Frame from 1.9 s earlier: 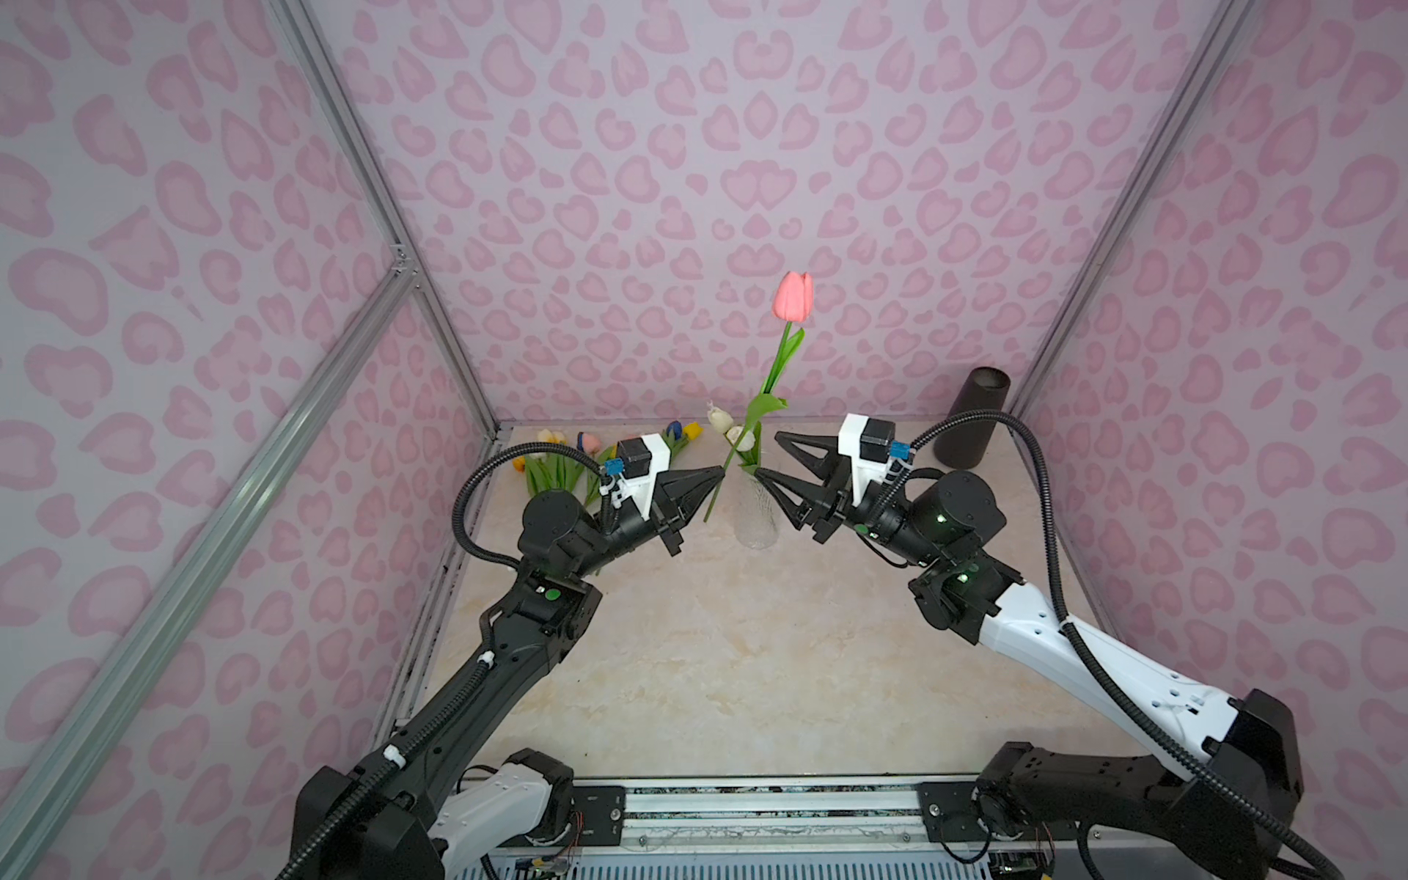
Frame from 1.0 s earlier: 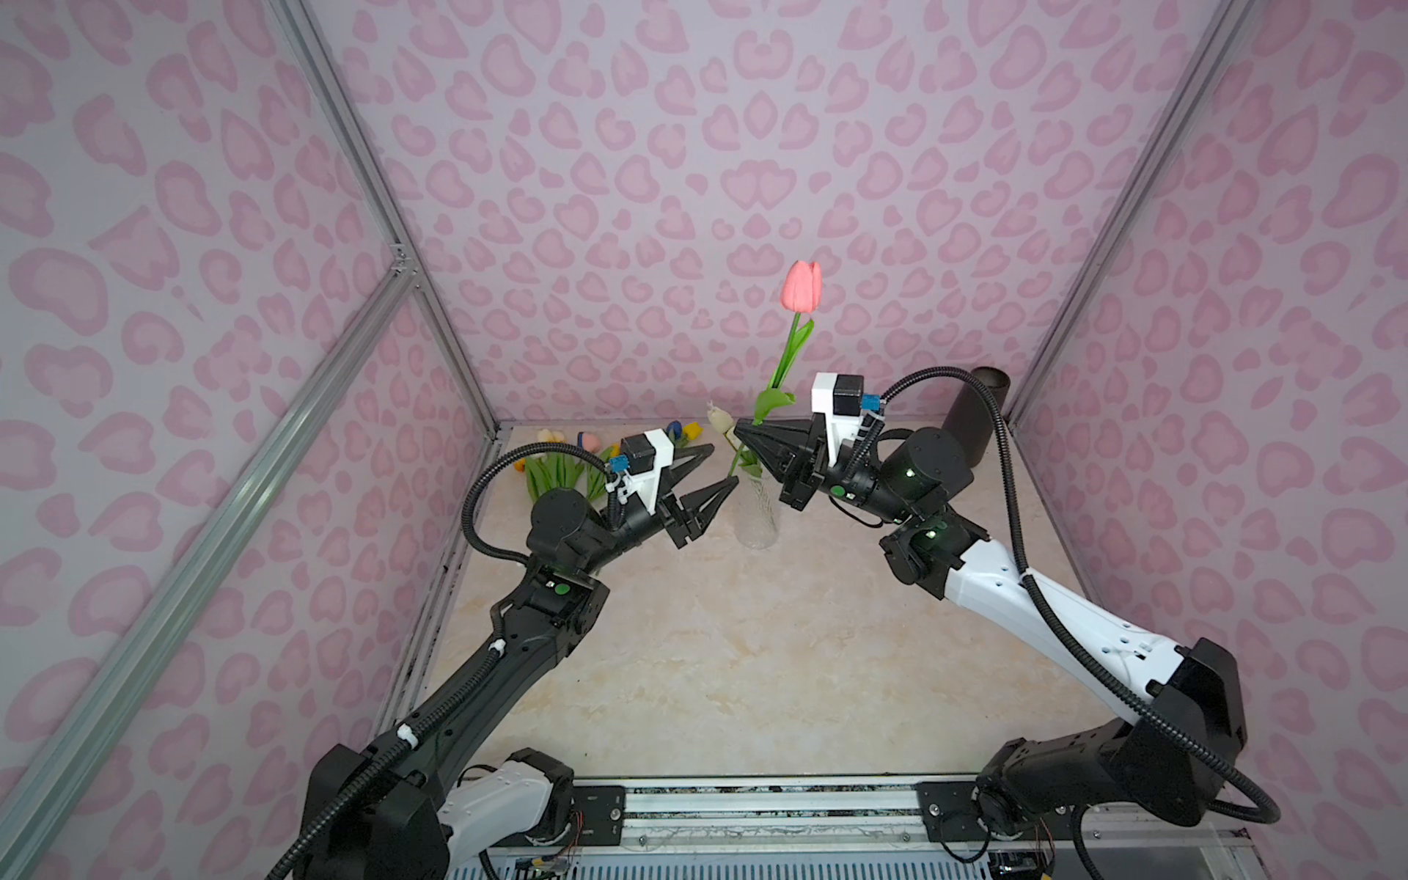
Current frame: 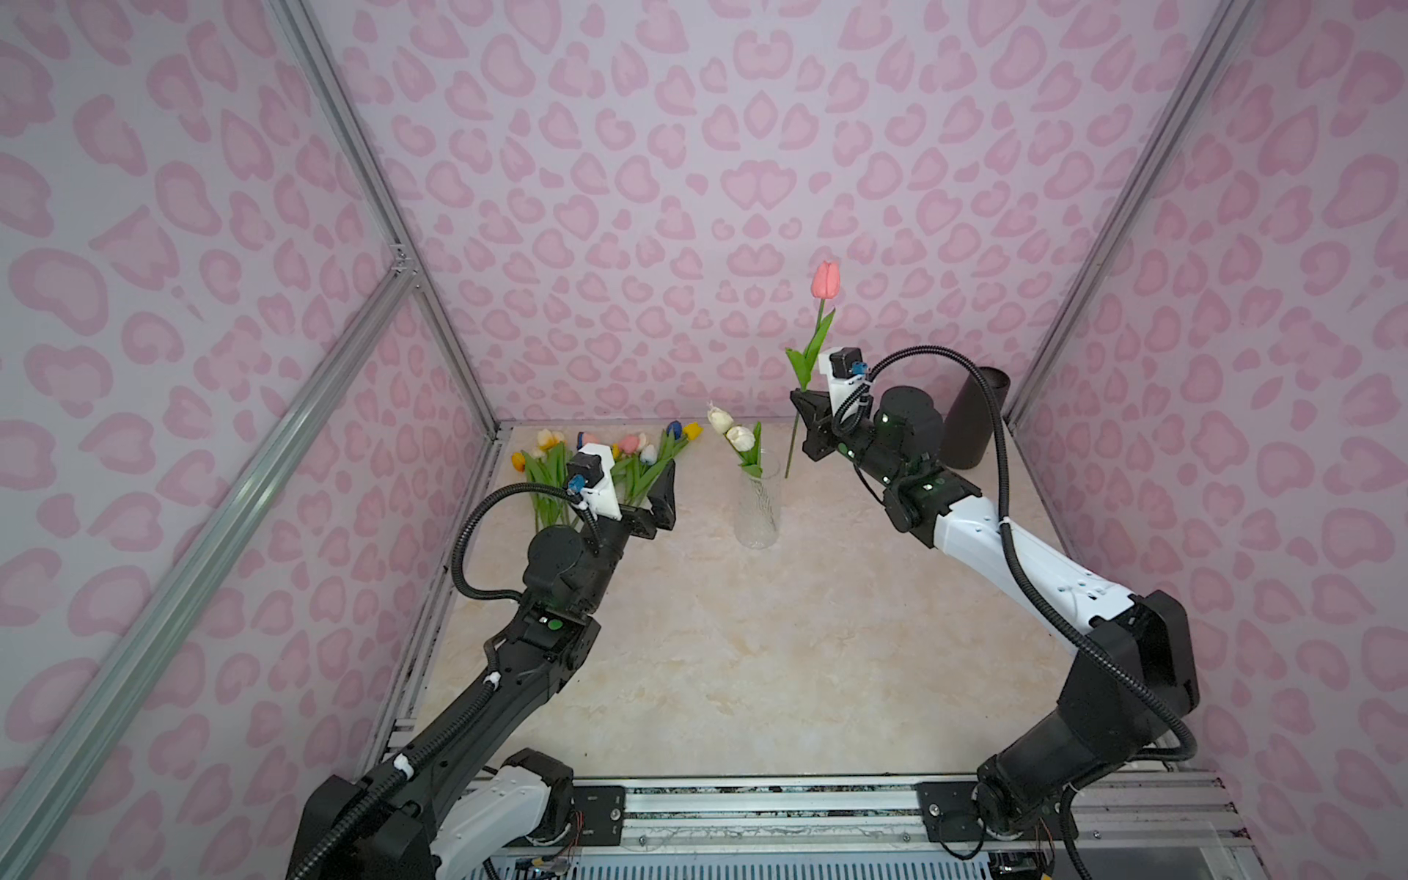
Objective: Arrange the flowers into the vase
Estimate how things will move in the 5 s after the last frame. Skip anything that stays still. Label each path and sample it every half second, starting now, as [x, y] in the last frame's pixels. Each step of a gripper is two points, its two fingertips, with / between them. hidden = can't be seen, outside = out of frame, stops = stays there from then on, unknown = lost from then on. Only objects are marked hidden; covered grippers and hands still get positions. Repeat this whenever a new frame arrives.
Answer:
pink tulip: [812, 356] [793, 371] [773, 386] [767, 413] [766, 447] stops
robot's left gripper: [612, 450]/[672, 462] [604, 455]/[665, 466] [607, 472]/[667, 485] [604, 476]/[665, 488] [605, 478]/[665, 490] [606, 469]/[666, 479] [593, 479]/[636, 476] [605, 507]/[628, 507] [614, 519]/[627, 520] [621, 521]/[623, 522] [622, 510]/[631, 511]
robot's right gripper: [792, 394]/[794, 393] [778, 385]/[779, 384] [761, 419]/[762, 418] [753, 440]/[754, 439] [753, 446]/[771, 432] [773, 434]/[799, 415] [817, 457]/[848, 437] [798, 527]/[824, 505] [772, 568]/[796, 543] stops

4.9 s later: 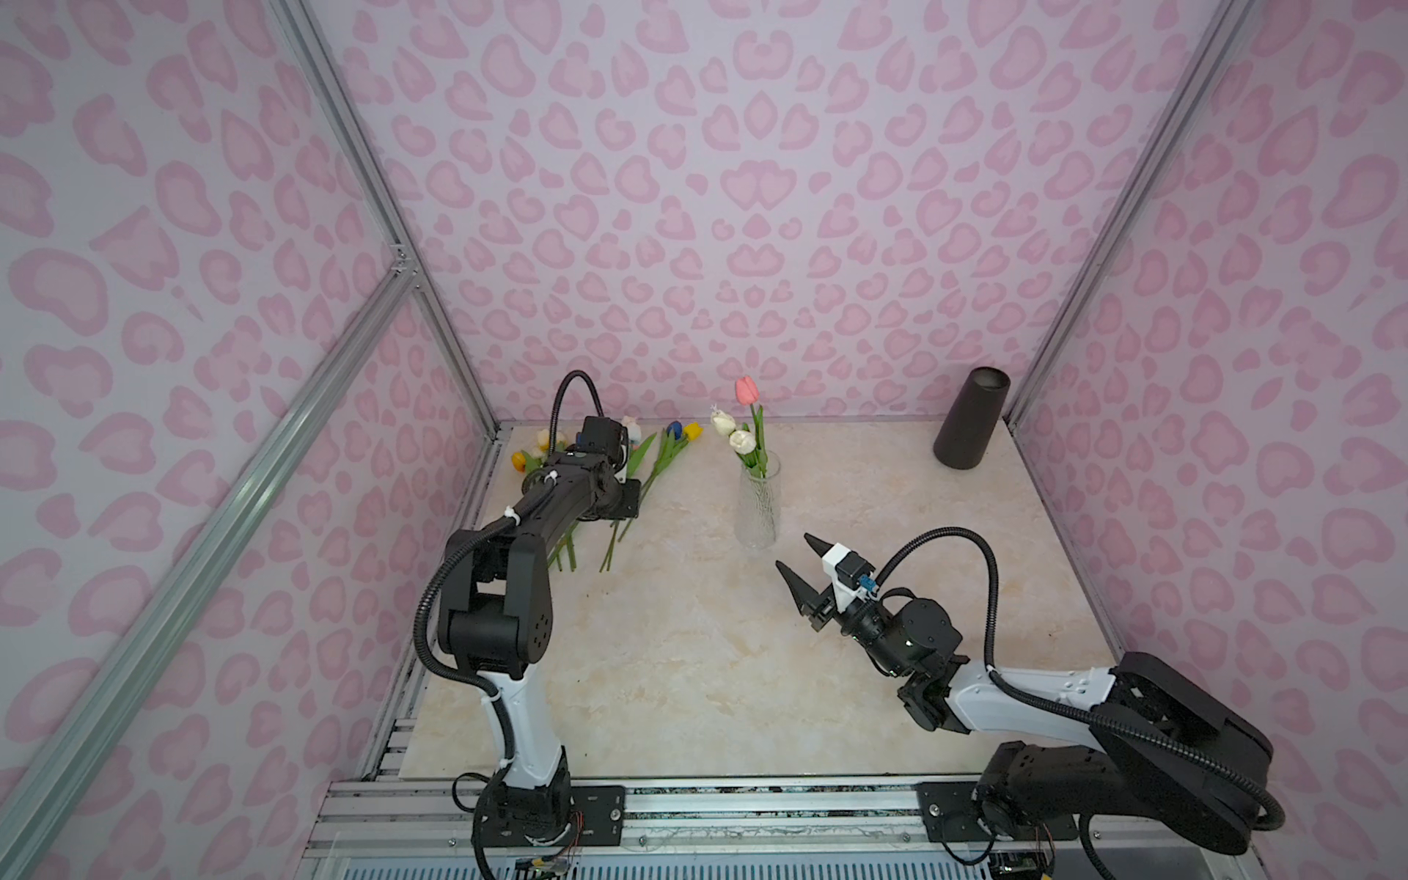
cream tulip: [620, 486] [625, 513] [624, 513] [623, 513] [619, 503] [615, 489] [620, 475] [646, 416] [729, 384] [797, 351] [803, 338]
pale blue tulip: [631, 486] [653, 515] [653, 515] [653, 515] [653, 515] [653, 515] [653, 515] [653, 515] [653, 515] hidden [653, 515]
robot's left gripper: [620, 507]/[626, 508] [631, 518]/[633, 518] [619, 523]/[639, 523] [623, 526]/[634, 526] [623, 521]/[625, 521] [617, 498]/[621, 499] [618, 494]/[621, 494] [644, 450]/[646, 450] [735, 438]/[737, 440] [805, 408]/[807, 409] [794, 386]/[797, 387]

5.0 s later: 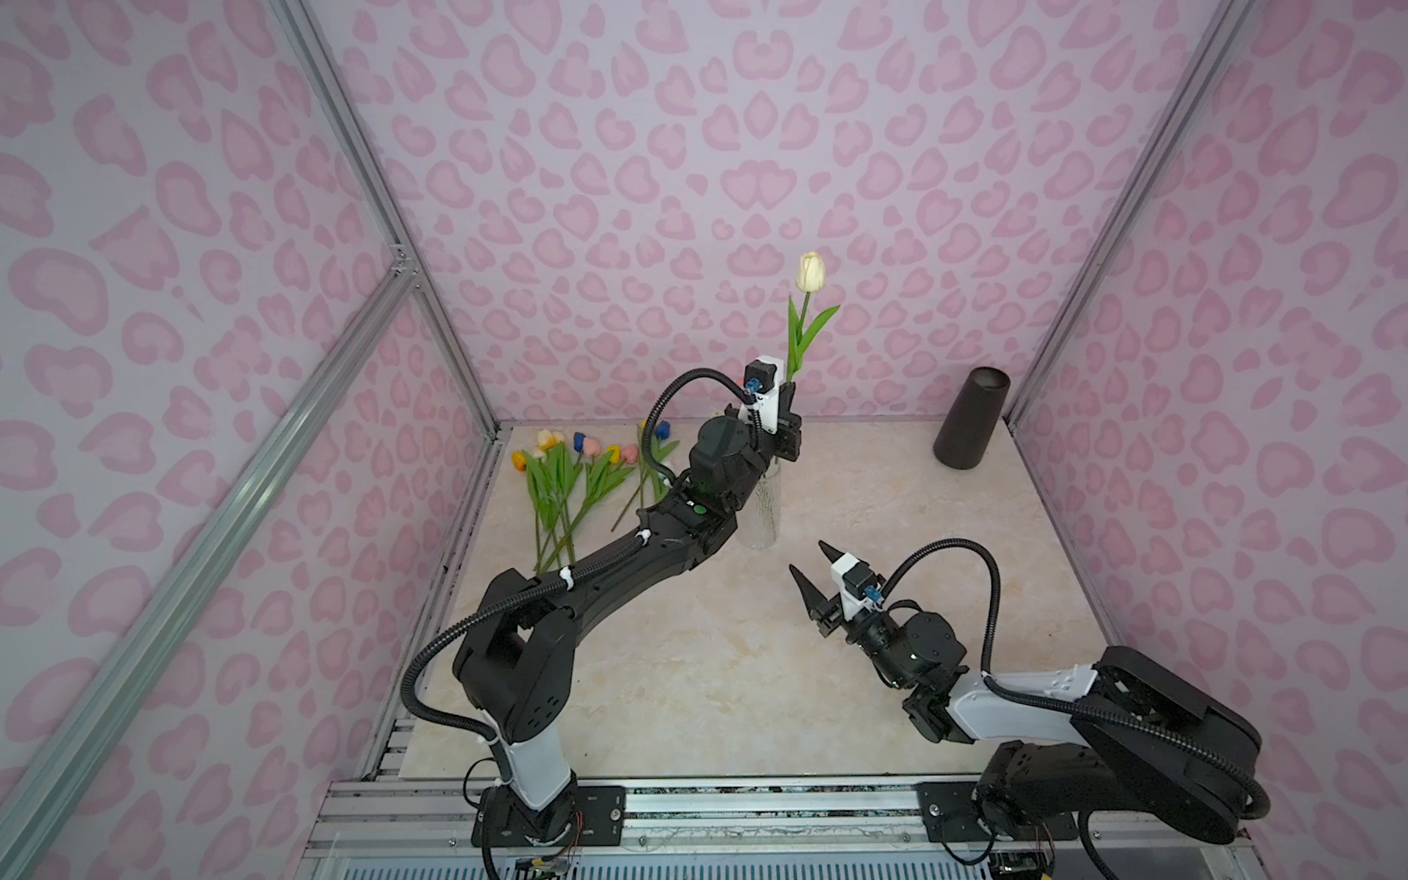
cream tulip: [803, 337] [801, 348] [799, 352] [805, 349] [814, 365] [824, 391] [831, 412] [826, 410] [820, 405] [814, 400] [808, 392]
robot's left gripper: [793, 384]/[795, 385] [786, 389]/[790, 390] [785, 392]/[804, 400] [793, 396]/[804, 401] [804, 398]/[807, 399] [809, 437]/[811, 440] [814, 454]/[815, 457] [811, 452]/[812, 454] [802, 446]/[803, 448] stops
robot's right gripper: [792, 565]/[819, 544] [792, 565]/[820, 544] [792, 566]/[819, 544] [792, 566]/[820, 544] [827, 485]/[859, 461] [828, 461]/[851, 432] [788, 469]/[801, 450] [784, 467]/[791, 456] [785, 502]/[793, 478] [775, 478]/[781, 464] [783, 463]/[784, 462]

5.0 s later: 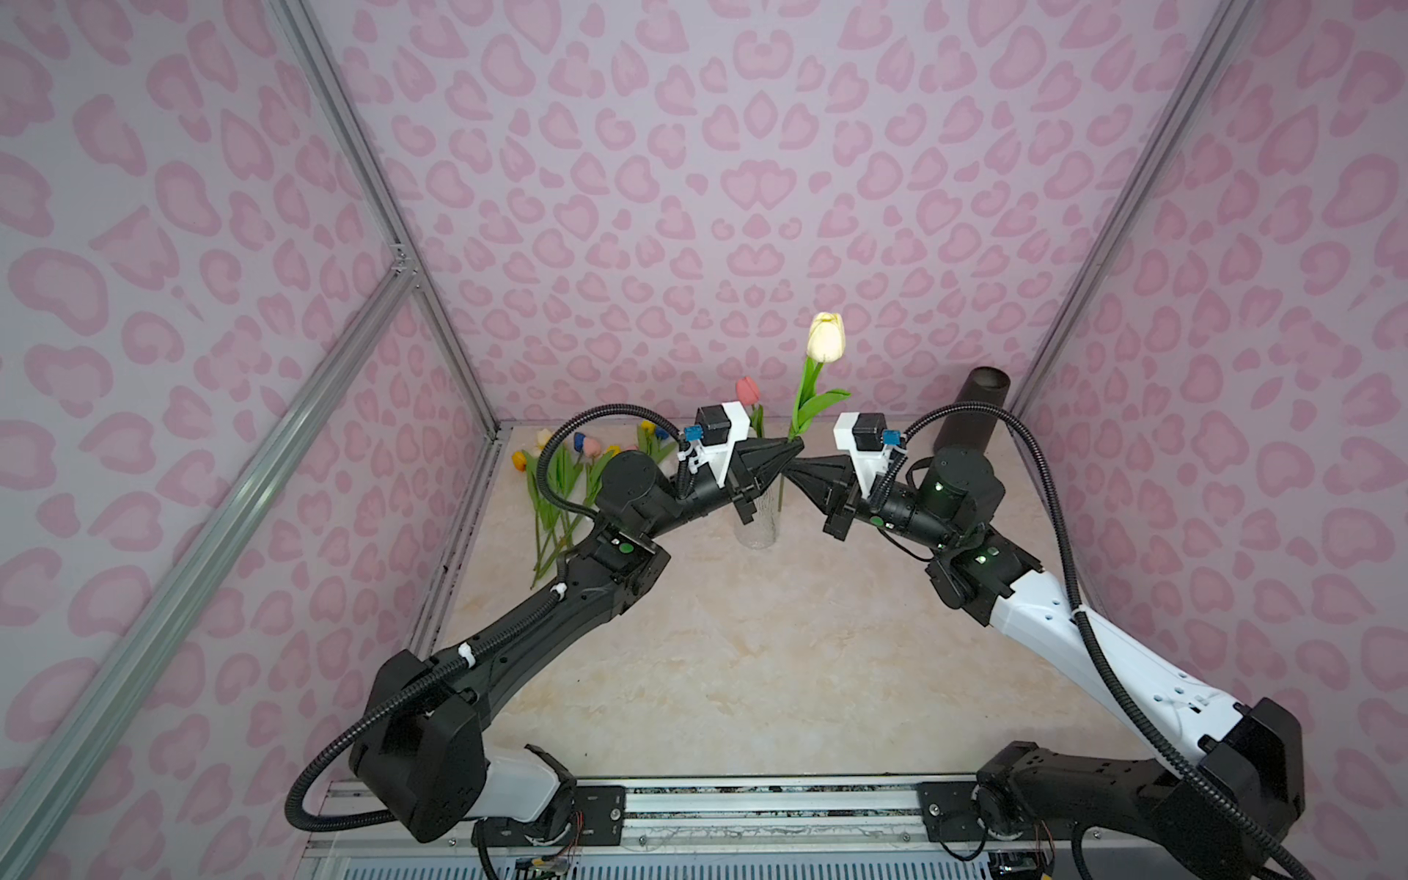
cream tulip: [807, 394] [823, 363] [836, 352] [815, 354] [793, 385] [781, 421] [770, 457] [766, 471] stops
robot's left gripper: [801, 442]/[803, 445] [770, 421]/[803, 470] [687, 439]/[739, 482] [653, 459]/[711, 487] [659, 453]/[716, 481] [660, 454]/[717, 481] [653, 454]/[711, 478] [626, 450]/[668, 455] [632, 497]/[651, 498] stops
robot's right gripper: [782, 464]/[784, 462] [791, 450]/[792, 448] [802, 413]/[804, 412] [784, 411]/[785, 410] [768, 441]/[769, 440] [760, 472]/[769, 465] [771, 465]/[789, 451] [802, 494]/[823, 476] [802, 535]/[825, 518] [788, 544]/[810, 526] [792, 542]/[815, 523]

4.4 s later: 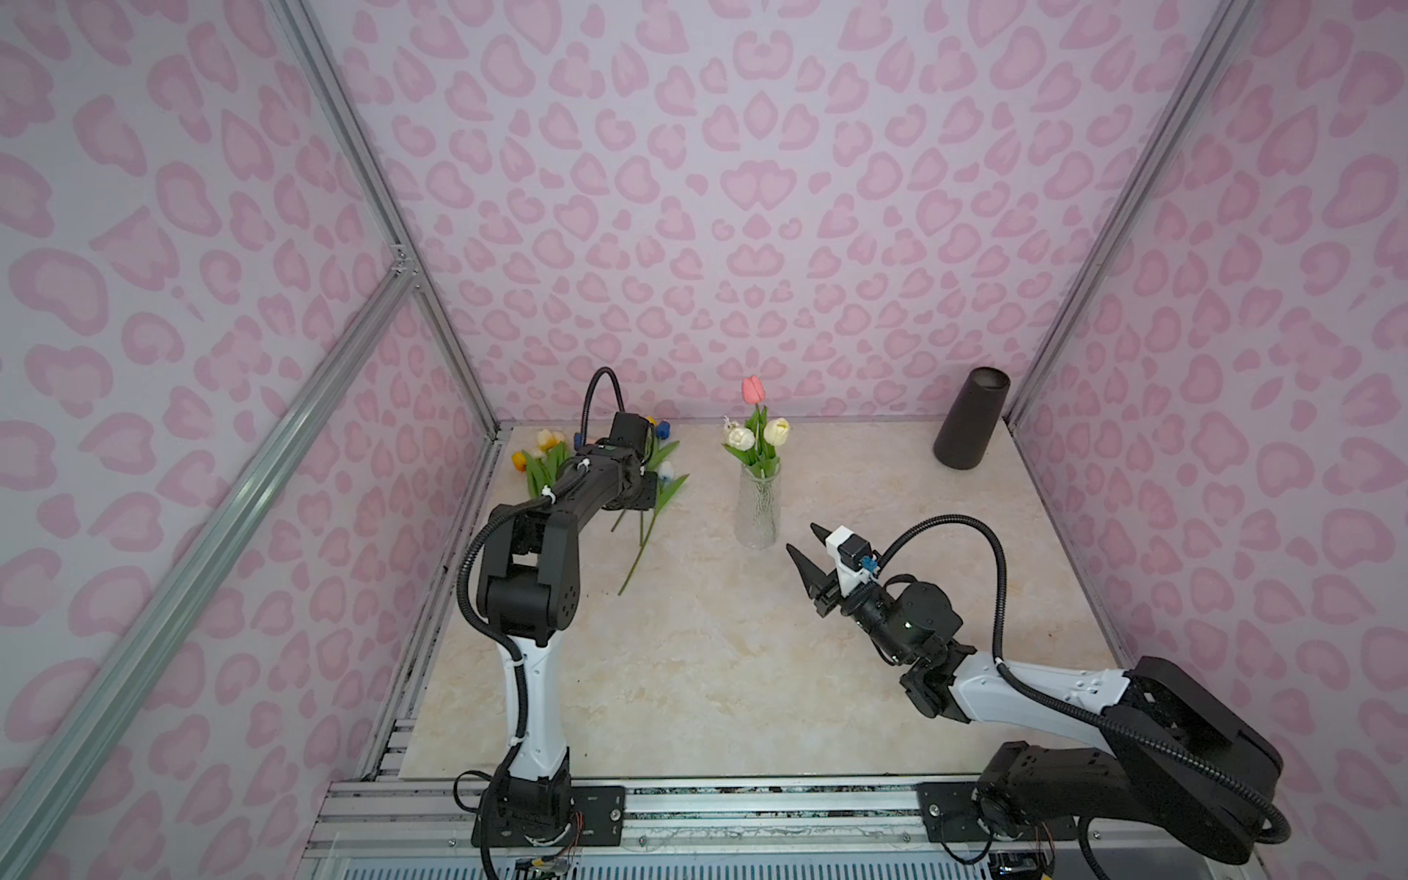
yellow tulip: [642, 473] [642, 473] [642, 473] [640, 439] [651, 403] [718, 406] [736, 422] [741, 425] [799, 409] [861, 388] [873, 369]
robot's left gripper: [627, 497]/[644, 498] [642, 495]/[653, 496] [642, 500]/[648, 501] [633, 486]/[635, 486] [638, 455]/[640, 455] [700, 480]/[701, 482] [715, 490]/[717, 492] [716, 493]/[718, 495] [703, 467]/[732, 507] [685, 474]/[723, 514] [683, 471]/[723, 511]
robot's right gripper: [789, 544]/[811, 526] [791, 542]/[814, 523] [796, 541]/[819, 522] [796, 536]/[820, 517] [792, 500]/[819, 480] [715, 486]/[732, 459] [694, 500]/[705, 476] [711, 477]/[713, 473] [732, 462]/[733, 460] [840, 421]/[842, 419] [837, 400]/[838, 400]

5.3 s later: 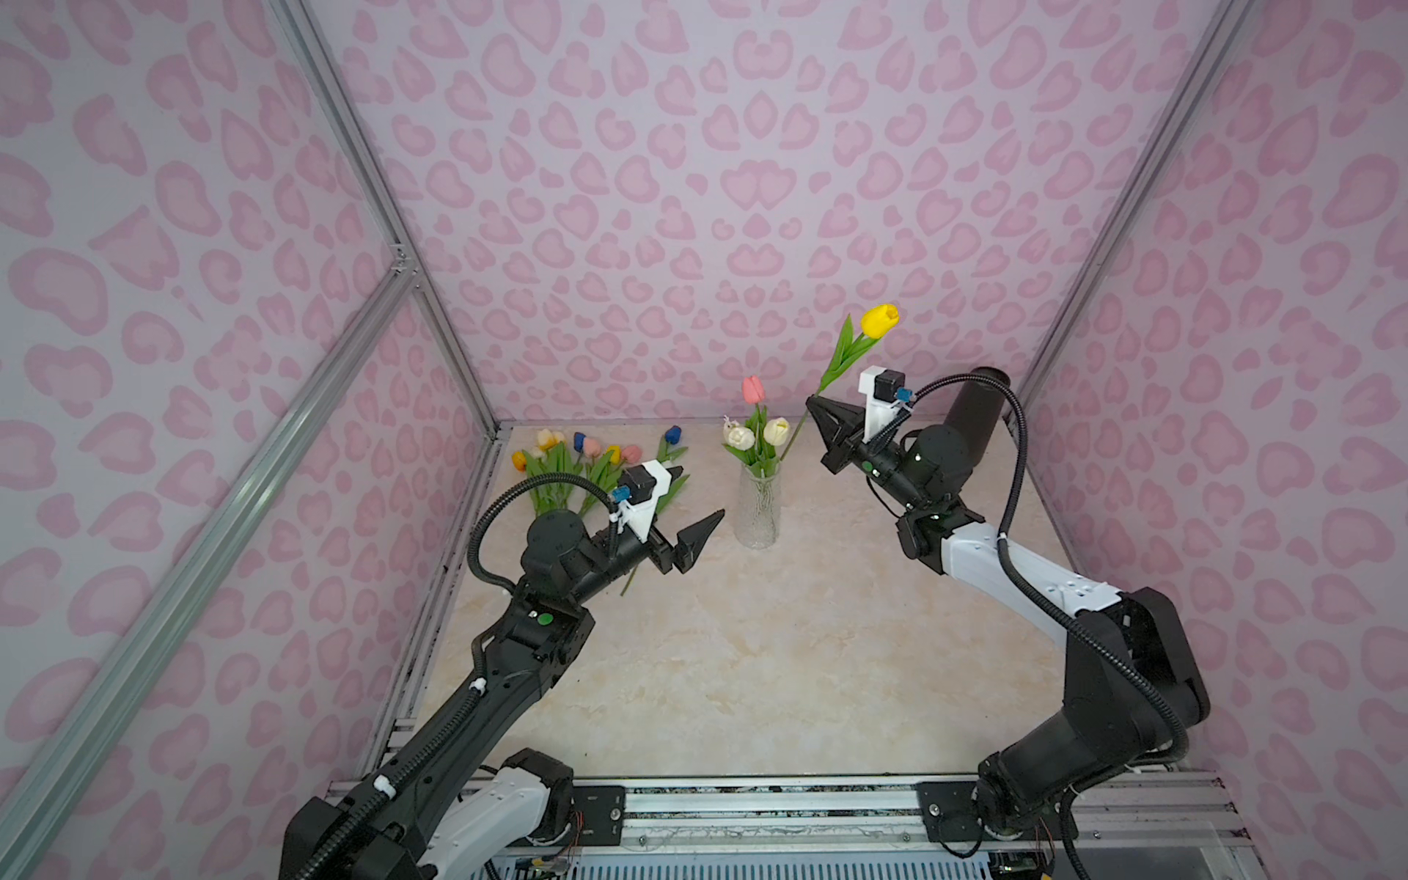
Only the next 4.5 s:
yellow tulip: [840, 365] [822, 382] [802, 395] [783, 420] [766, 455] stops
robot's left gripper: [682, 470]/[722, 511] [684, 467]/[723, 508] [684, 466]/[723, 507] [683, 466]/[723, 506] [682, 466]/[723, 505] [654, 473]/[695, 498] [641, 477]/[678, 485] [642, 515]/[672, 519] [647, 530]/[665, 533] [653, 528]/[655, 528]
robot's right gripper: [811, 399]/[812, 398] [796, 415]/[797, 415] [790, 420]/[791, 420] [776, 430]/[782, 426] [777, 429]/[795, 417] [803, 445]/[825, 430] [807, 501]/[830, 486] [815, 500]/[838, 486] [791, 527]/[812, 508] [797, 522]/[820, 503]

